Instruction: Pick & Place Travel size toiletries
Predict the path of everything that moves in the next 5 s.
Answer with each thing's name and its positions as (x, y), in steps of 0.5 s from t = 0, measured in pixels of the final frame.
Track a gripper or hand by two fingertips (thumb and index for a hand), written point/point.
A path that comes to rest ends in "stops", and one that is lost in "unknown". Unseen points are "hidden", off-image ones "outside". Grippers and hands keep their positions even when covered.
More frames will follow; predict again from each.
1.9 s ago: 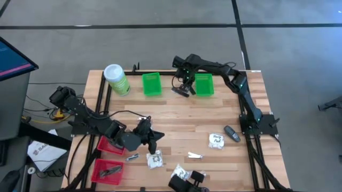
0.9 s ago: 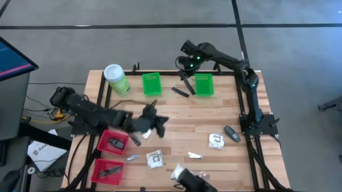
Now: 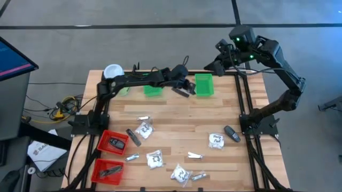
robot's left gripper: (190, 83)/(190, 83) (190, 86)/(190, 86) (186, 84)/(186, 84) (180, 90)/(180, 90) (181, 90)/(181, 90) (183, 92)/(183, 92) (185, 91)/(185, 91) (180, 90)/(180, 90) (185, 93)/(185, 93) (186, 93)/(186, 93) (175, 95)/(175, 95)
robot's right gripper: (204, 69)/(204, 69) (205, 72)/(205, 72) (208, 71)/(208, 71) (206, 69)/(206, 69) (205, 72)/(205, 72) (208, 73)/(208, 73) (207, 71)/(207, 71) (206, 65)/(206, 65) (207, 64)/(207, 64) (204, 64)/(204, 64) (192, 62)/(192, 62)

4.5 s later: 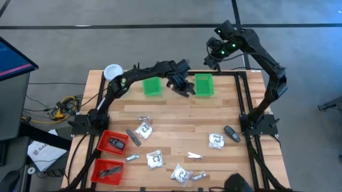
green plastic bin: (204, 85) (204, 85) (204, 85) (204, 85) (205, 85) (212, 85) (219, 85) (221, 86) stops
robot's left gripper: (186, 93)/(186, 93) (175, 95)/(175, 95) (166, 93)/(166, 93) (166, 101)/(166, 101) stops
robot's right gripper: (204, 64)/(204, 64) (192, 62)/(192, 62) (185, 75)/(185, 75) (186, 81)/(186, 81) (191, 86)/(191, 86) (201, 84)/(201, 84) (210, 82)/(210, 82) (208, 90)/(208, 90) (209, 88)/(209, 88) (196, 82)/(196, 82) (194, 83)/(194, 83)

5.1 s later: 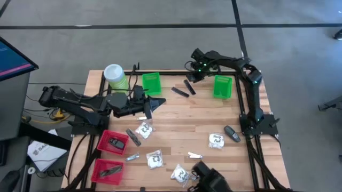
dark nail clipper: (190, 87) (189, 94) (188, 101) (189, 112) (192, 125) (192, 131) stops
human hand: outside outside (321, 44)/(316, 43) (319, 76)/(314, 74) outside outside outside outside outside outside outside
robot's right gripper: (193, 83)/(193, 83) (192, 89)/(192, 89) (191, 97)/(191, 97) (191, 112)/(191, 112) (195, 125)/(195, 125) (188, 126)/(188, 126) (183, 90)/(183, 90) (183, 93)/(183, 93) (183, 92)/(183, 92) (184, 91)/(184, 91) (183, 93)/(183, 93)

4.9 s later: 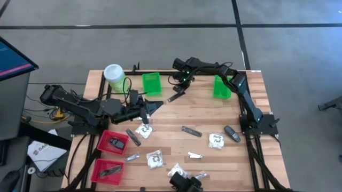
robot's right gripper: (181, 93)/(181, 93) (185, 91)/(185, 91) (186, 90)/(186, 90) (182, 96)/(182, 96) (181, 96)/(181, 96) (182, 94)/(182, 94) (183, 93)/(183, 93) (188, 85)/(188, 85) (182, 84)/(182, 84) stops

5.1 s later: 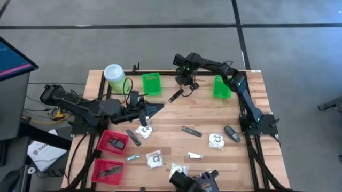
dark nail clipper: (176, 96) (176, 96) (176, 96) (178, 97) (180, 99) (182, 101) (186, 105) stops
clear bag of white items: (179, 173) (179, 173) (179, 173) (181, 176) (183, 178) (185, 180) (188, 181) stops
robot's right gripper: (185, 87)/(185, 87) (184, 91)/(184, 91) (184, 90)/(184, 90) (182, 91)/(182, 91) (185, 91)/(185, 91) (189, 98)/(189, 98) (195, 98)/(195, 98) (188, 91)/(188, 91) (186, 104)/(186, 104) (195, 96)/(195, 96) (191, 100)/(191, 100)

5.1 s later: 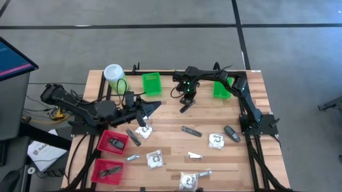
dark nail clipper: (188, 106) (189, 110) (186, 116) (180, 129) (176, 133) (176, 133) (176, 133) (176, 133) (176, 133) (176, 133) (173, 129)
robot's left gripper: (161, 102)/(161, 102) (161, 102)/(161, 102) (161, 103)/(161, 103) (161, 104)/(161, 104) (158, 106)/(158, 106) (157, 118)/(157, 118) (169, 132)/(169, 132) (174, 133)/(174, 133) (169, 146)/(169, 146) (170, 140)/(170, 140) (164, 138)/(164, 138)
robot's right gripper: (190, 102)/(190, 102) (192, 108)/(192, 108) (190, 114)/(190, 114) (183, 126)/(183, 126) (175, 125)/(175, 125) (183, 118)/(183, 118) (202, 124)/(202, 124) (213, 121)/(213, 121) (204, 123)/(204, 123) (202, 125)/(202, 125) (203, 127)/(203, 127)

